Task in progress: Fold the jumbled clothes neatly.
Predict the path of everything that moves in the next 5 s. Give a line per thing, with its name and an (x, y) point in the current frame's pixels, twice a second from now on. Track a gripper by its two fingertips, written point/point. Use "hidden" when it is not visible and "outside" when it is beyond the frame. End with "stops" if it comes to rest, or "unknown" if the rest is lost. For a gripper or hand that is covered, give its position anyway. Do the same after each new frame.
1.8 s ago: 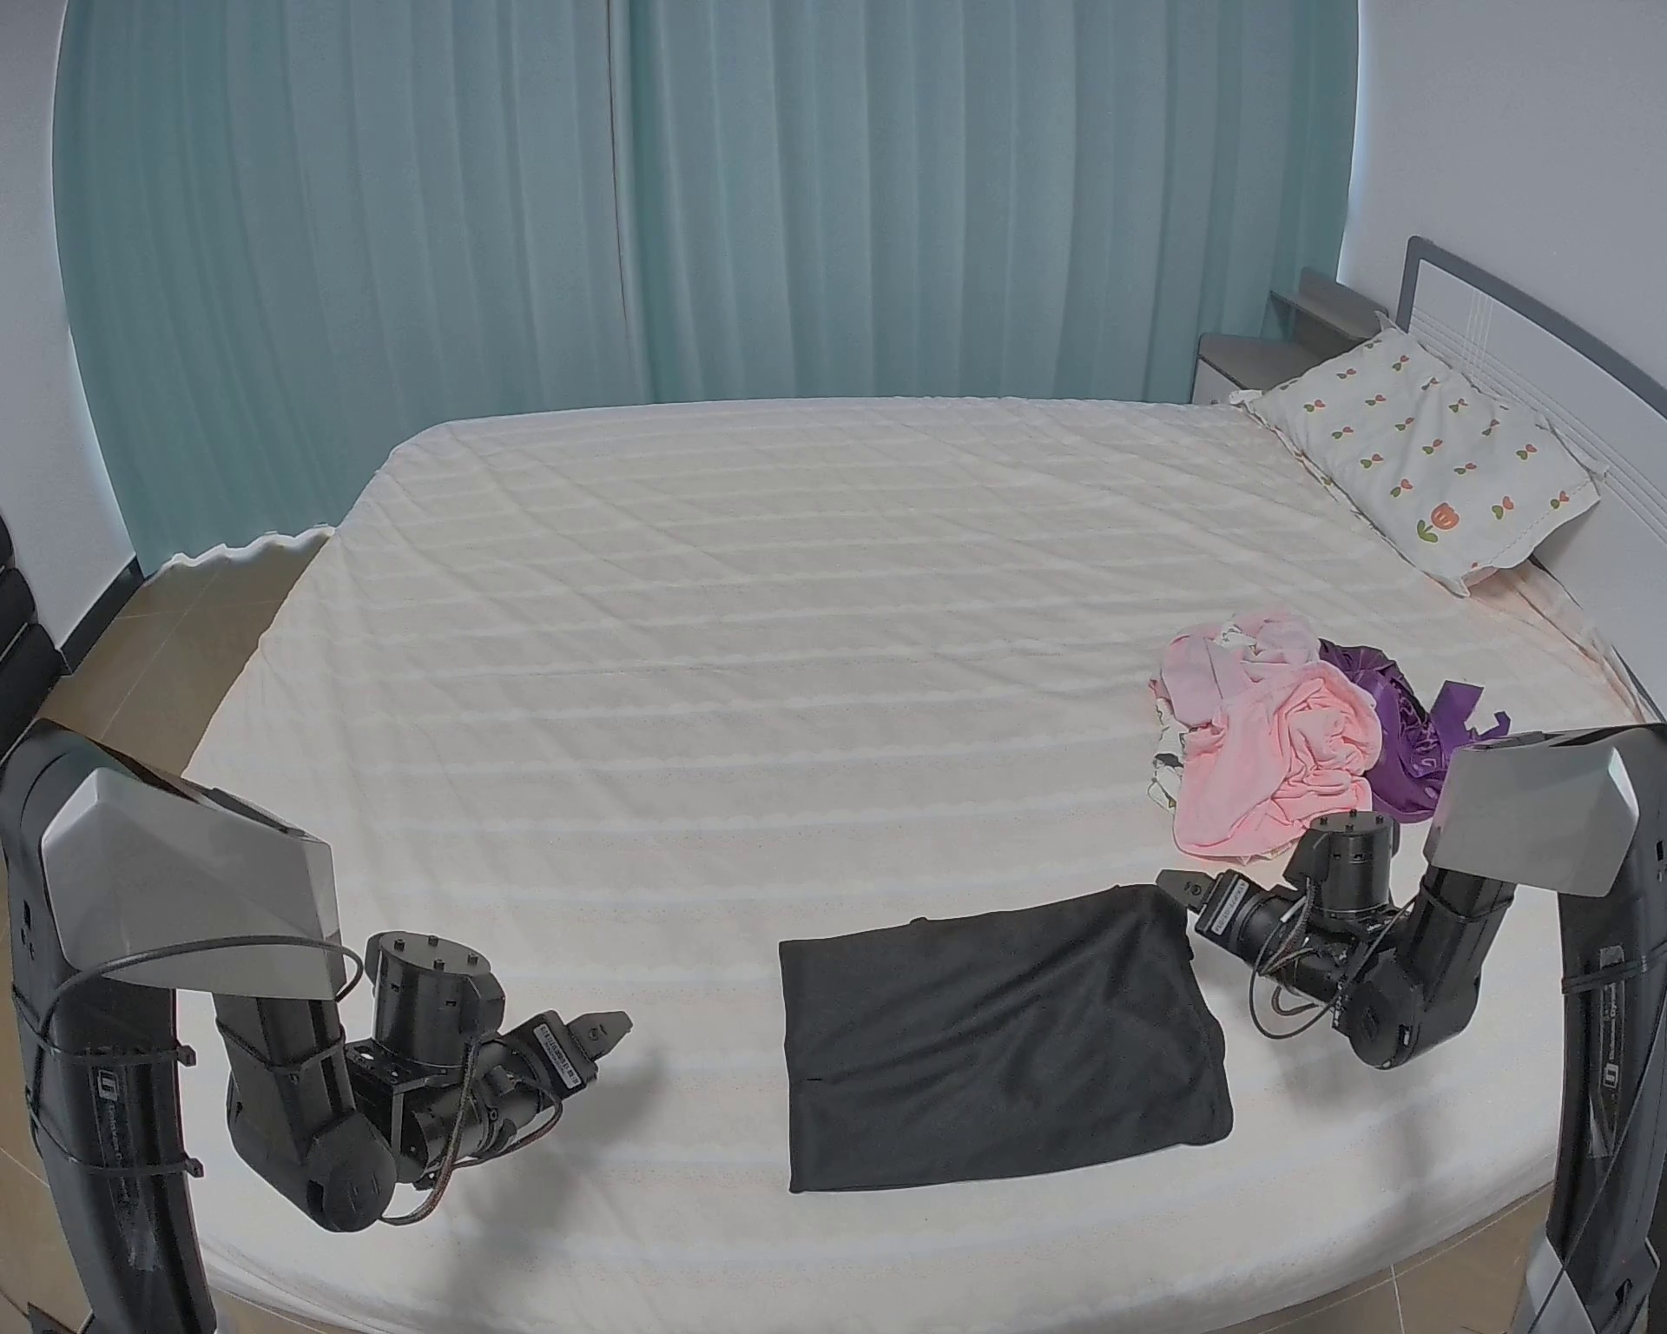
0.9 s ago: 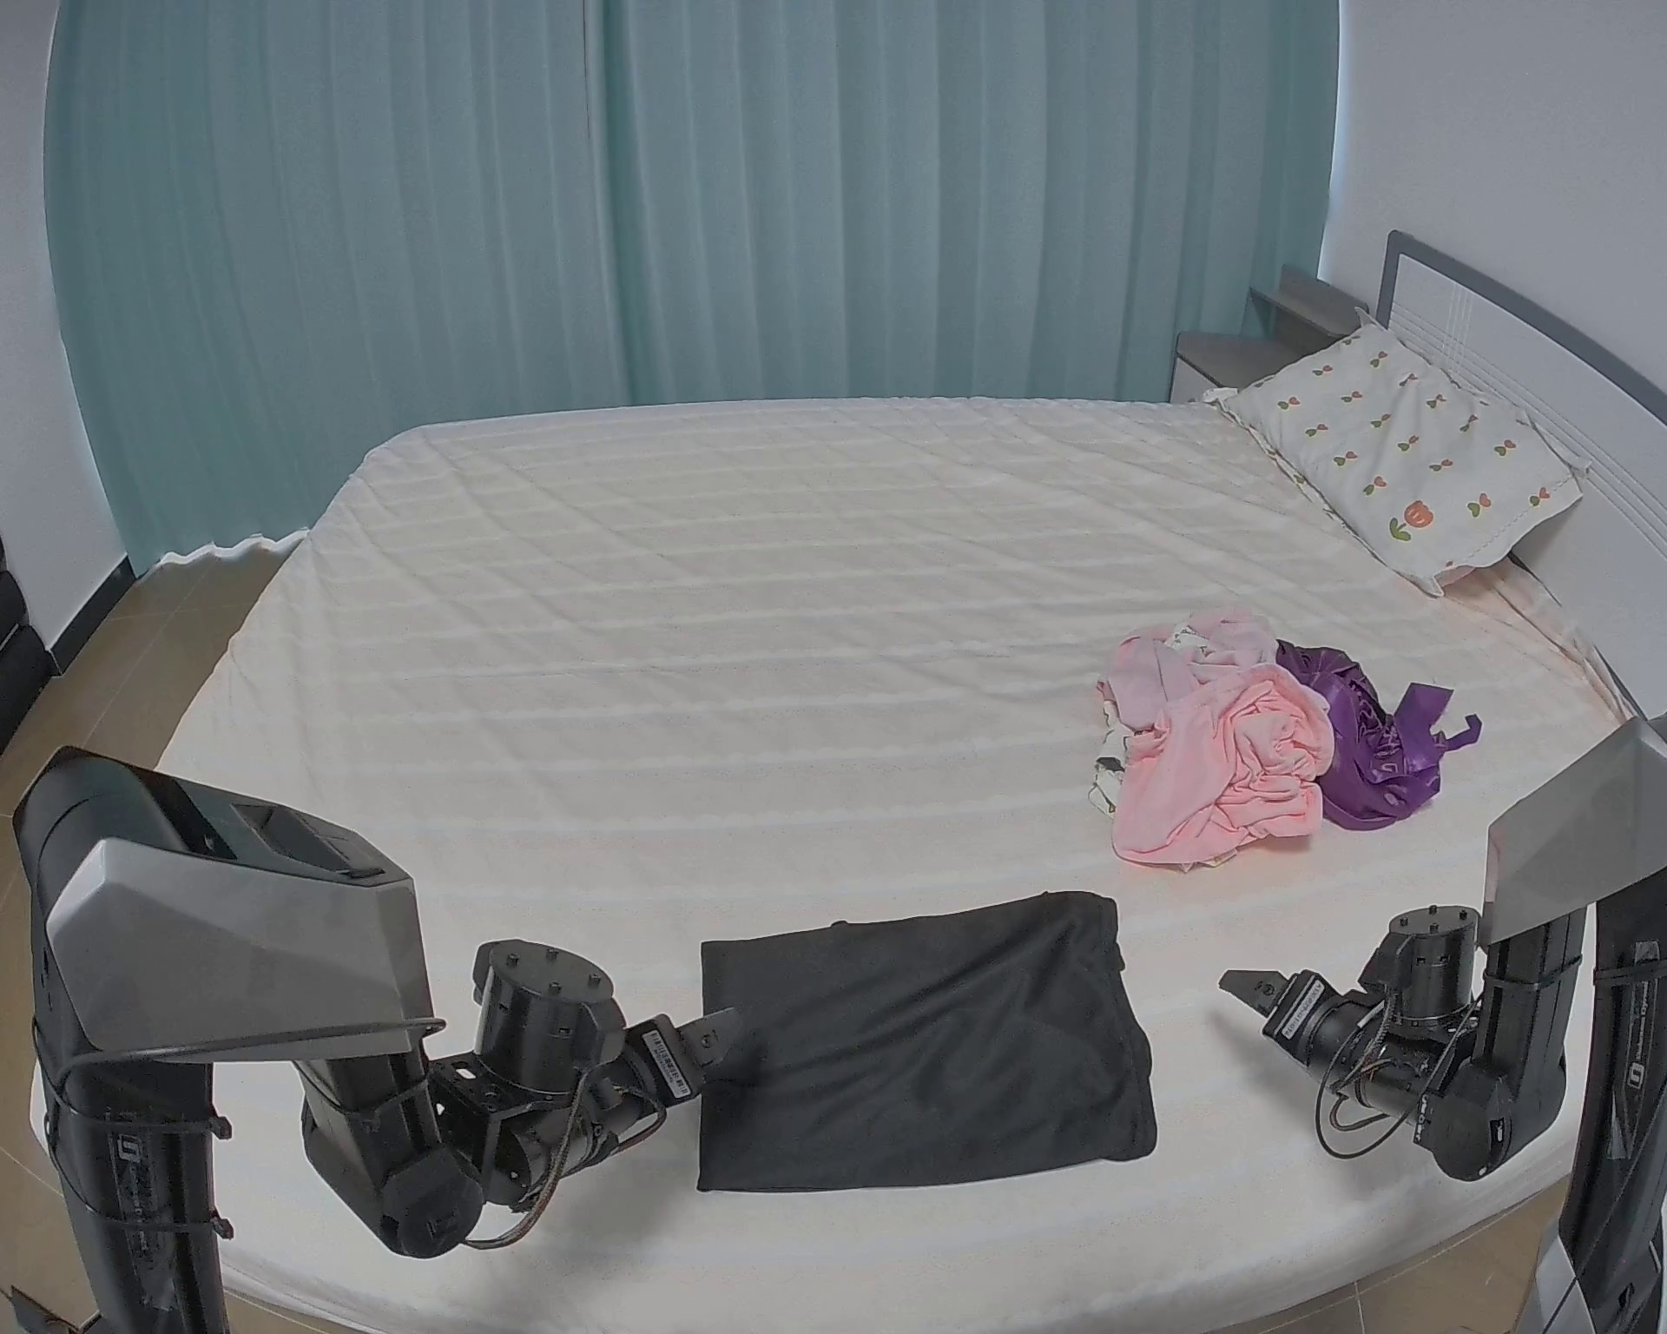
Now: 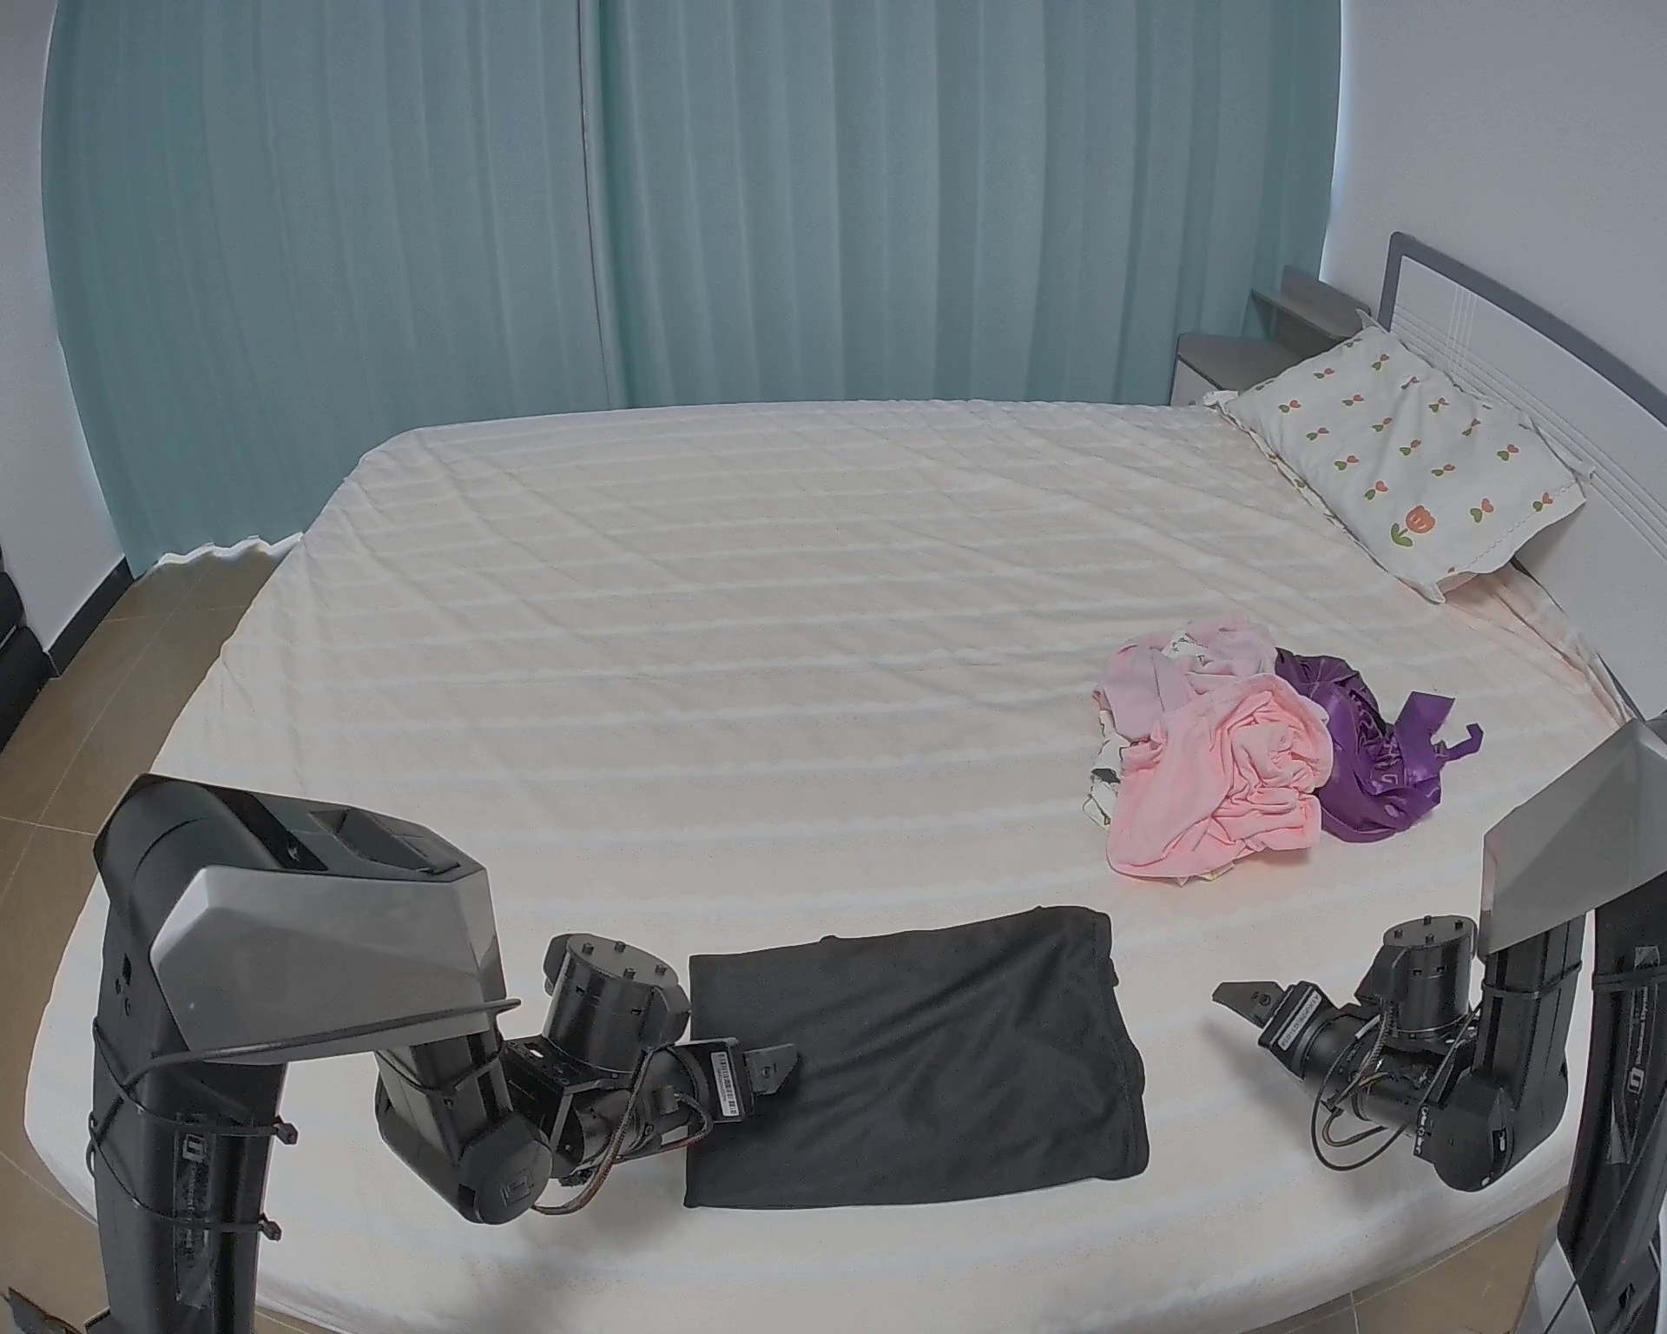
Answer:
black folded garment: (917, 1063) (917, 1063) (917, 1063) (917, 1066) (908, 1066) (902, 1065) (896, 1069) (873, 1085) (855, 1098) (850, 1107) (845, 1116)
robot's left gripper: (671, 1062)/(788, 1050) (702, 1065)/(817, 1067) (704, 1066)/(818, 1075) (732, 1076)/(842, 1088) (746, 1079)/(756, 1080) (716, 1060)/(726, 1061) (689, 1067)/(700, 1067) (659, 1067)/(670, 1066) (645, 1068)/(656, 1067) (591, 1096)/(700, 1081) (544, 1105)/(642, 1067)
robot's right gripper: (1221, 990)/(1283, 1053) (1212, 998)/(1276, 1060) (1204, 1002)/(1269, 1063) (1205, 1004)/(1270, 1064) (1205, 1006)/(1271, 1066) (1205, 1008)/(1270, 1068) (1204, 1009)/(1270, 1069) (1203, 1012)/(1269, 1071) (1202, 1013)/(1268, 1072) (1191, 1010)/(1258, 1069) (1099, 926)/(1166, 979)

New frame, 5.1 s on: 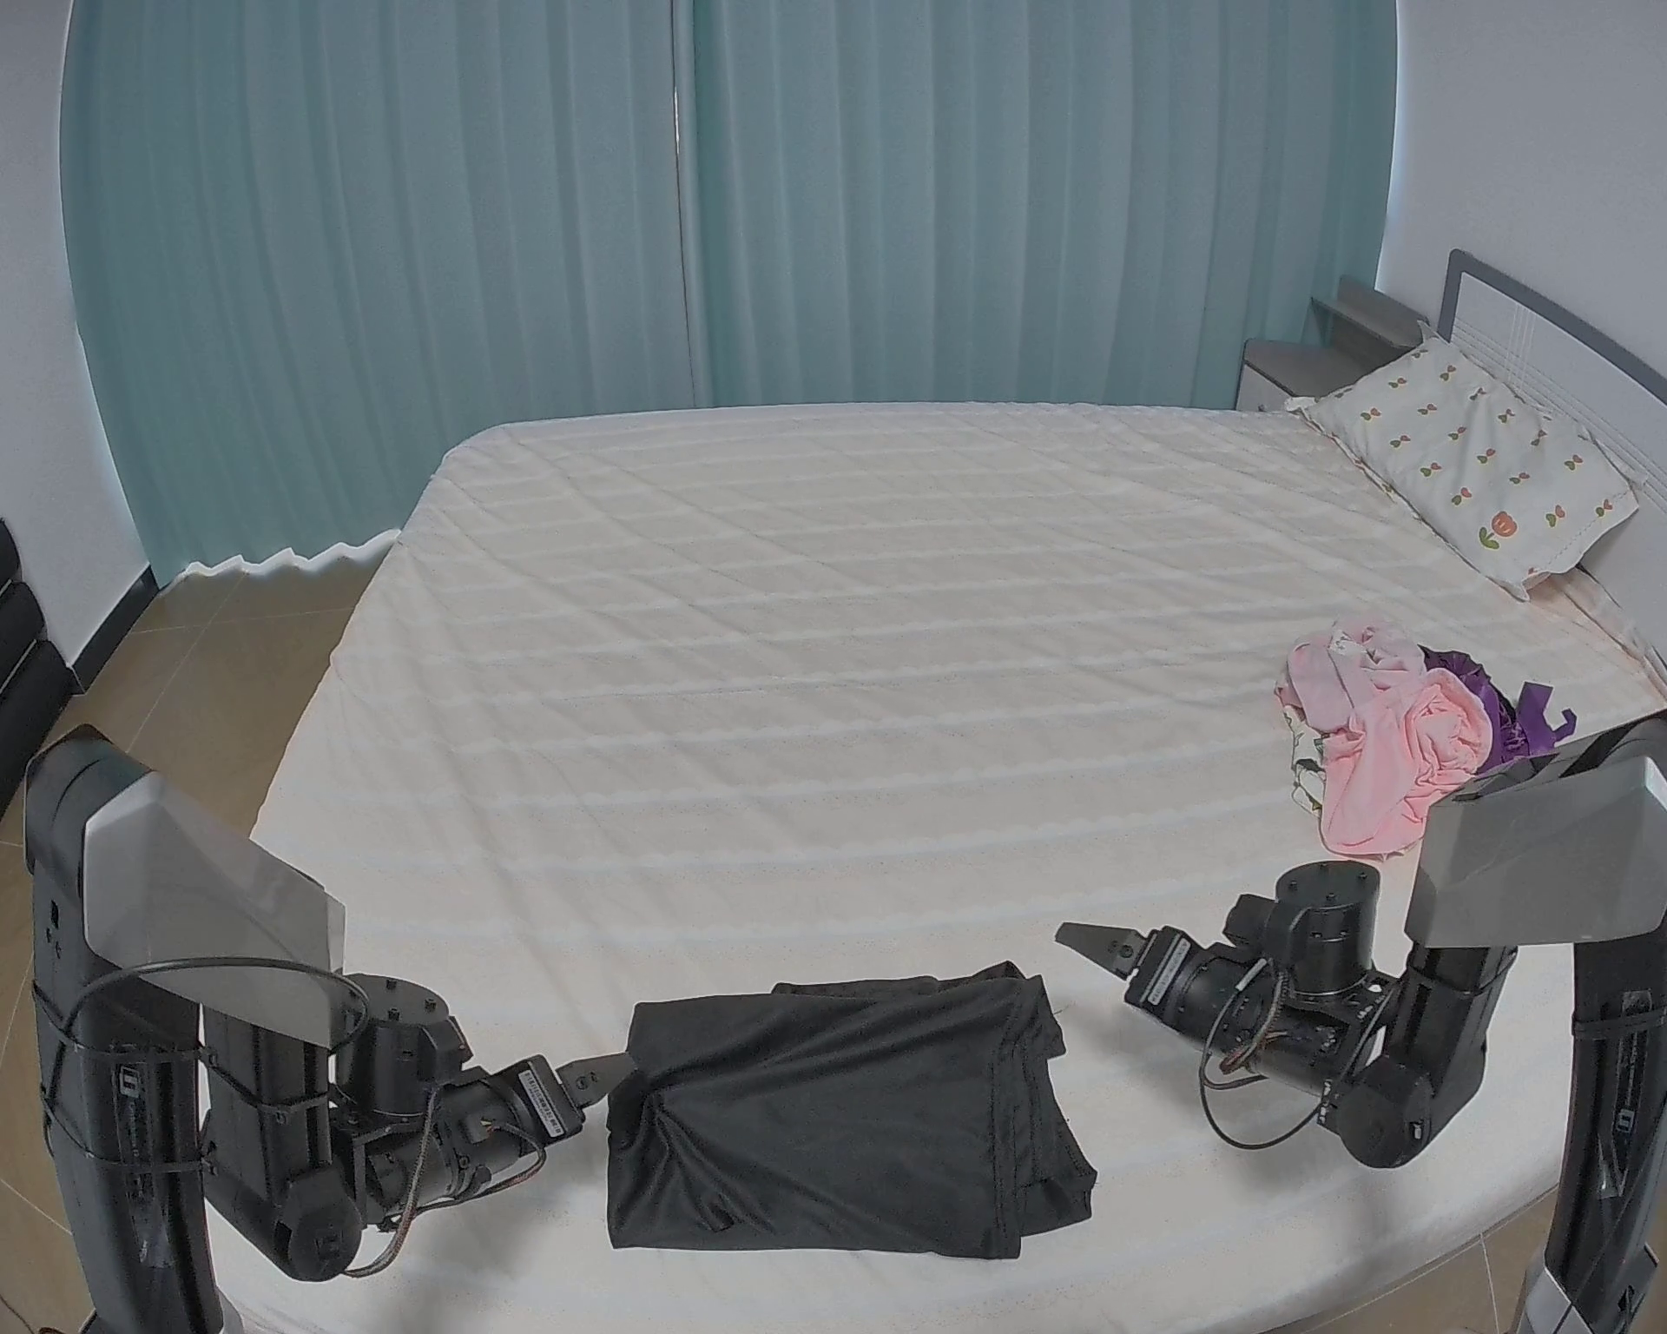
black folded garment: (844, 1118) (844, 1118) (844, 1118) (848, 1112) (849, 1104) (848, 1057) (847, 1000) (847, 998) (850, 999) (861, 1007) (867, 1013)
robot's right gripper: (1069, 926)/(1138, 978) (974, 938)/(1052, 979) (1014, 959)/(1019, 961) (1039, 927)/(1044, 929) (1013, 902)/(1088, 946) (1006, 1032)/(1085, 1037) (974, 1077)/(1056, 1072) (969, 1084)/(1034, 1079) (1037, 1101)/(1042, 1100) (1092, 1123)/(1097, 1122) (1083, 1141)/(1131, 1127)

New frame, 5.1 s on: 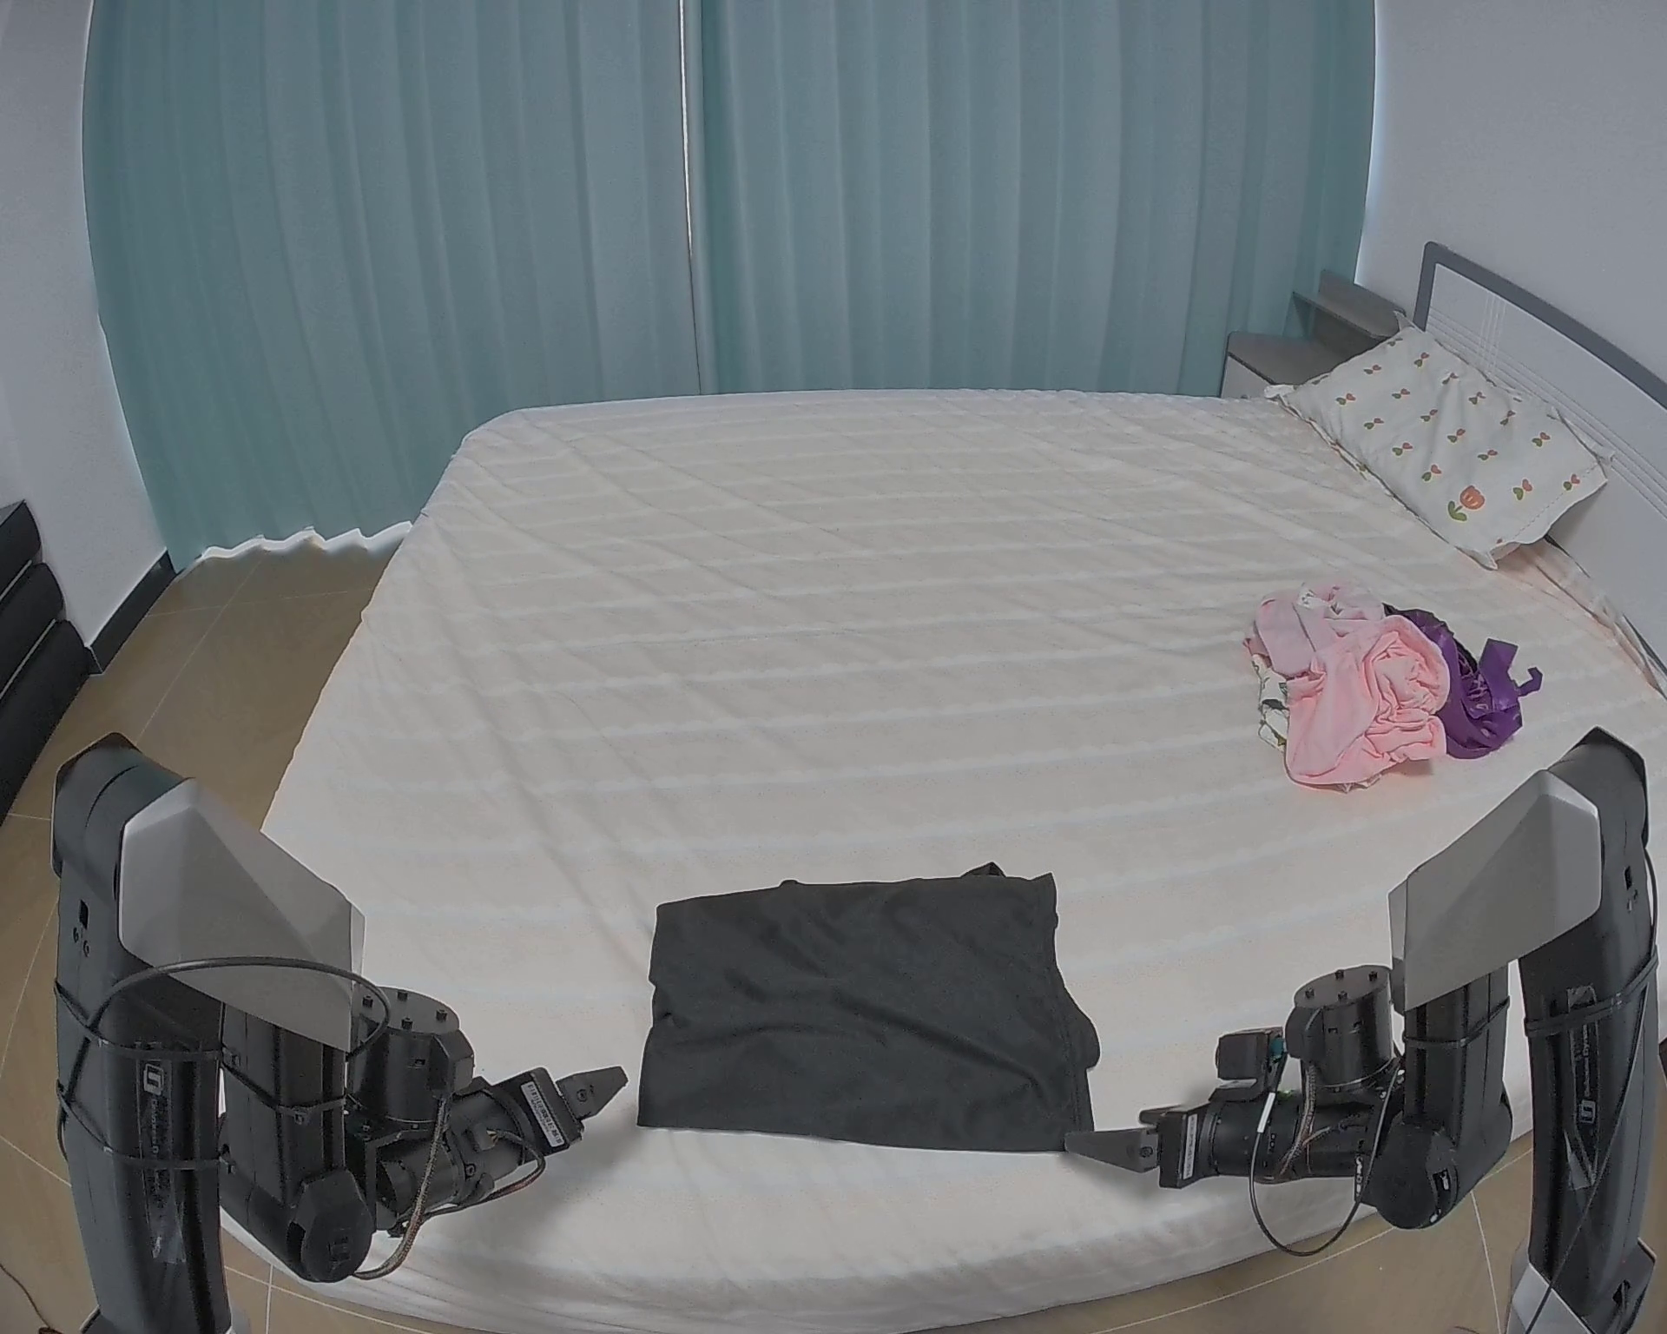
robot's left gripper: (523, 1114)/(620, 1077) (524, 1113)/(621, 1076) (527, 1116)/(624, 1080) (527, 1118)/(623, 1081) (527, 1117)/(623, 1080) (524, 1106)/(620, 1067) (454, 954)/(547, 909) (311, 906)/(393, 865) (226, 985)/(307, 982) (186, 1067)/(264, 1097) (172, 1120)/(248, 1168)
robot's right gripper: (1073, 1136)/(1143, 1116) (1035, 930)/(1107, 950) (1027, 893)/(1059, 907) (1053, 872)/(1057, 874) (1064, 872)/(1069, 875) (1070, 822)/(1139, 869) (1221, 727)/(1293, 777) (1435, 705)/(1501, 728) (1504, 950)/(1578, 921) (1517, 1145)/(1610, 1069) (1536, 1164)/(1632, 1077)

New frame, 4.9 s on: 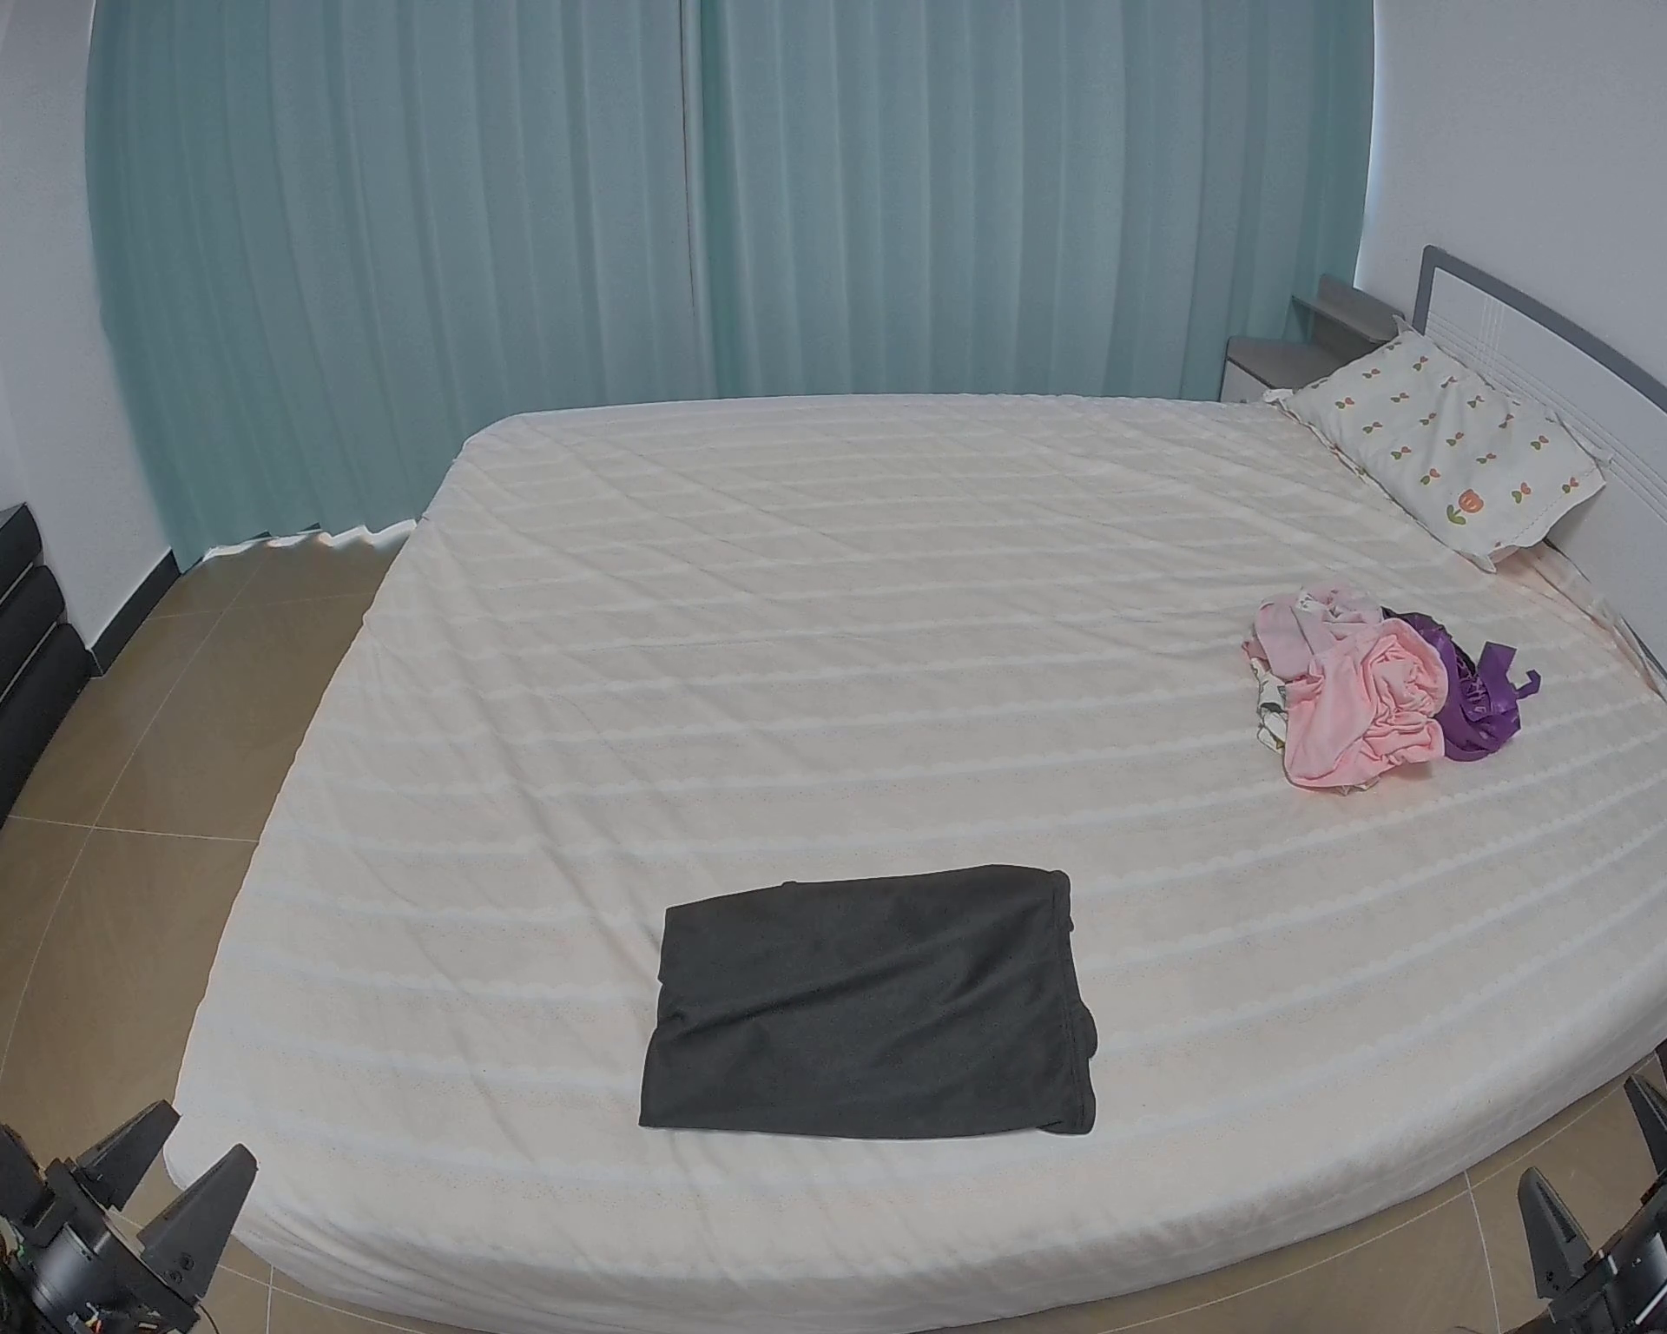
robot's left gripper: (171, 1108)/(246, 1154) (149, 1135)/(231, 1194) (79, 1094)/(189, 1153) (34, 1089)/(152, 1130) (19, 1093)/(132, 1121) (79, 1111)/(198, 1175) stops
robot's right gripper: (1533, 1166)/(1630, 1078) (1555, 1142)/(1647, 1073) (1561, 1136)/(1651, 1073) (1555, 1138)/(1645, 1075) (1565, 1126)/(1655, 1071) (1563, 1132)/(1648, 1070) (1563, 1131)/(1663, 1040) (1567, 1122)/(1663, 1048) (1565, 1124)/(1654, 1063) stops

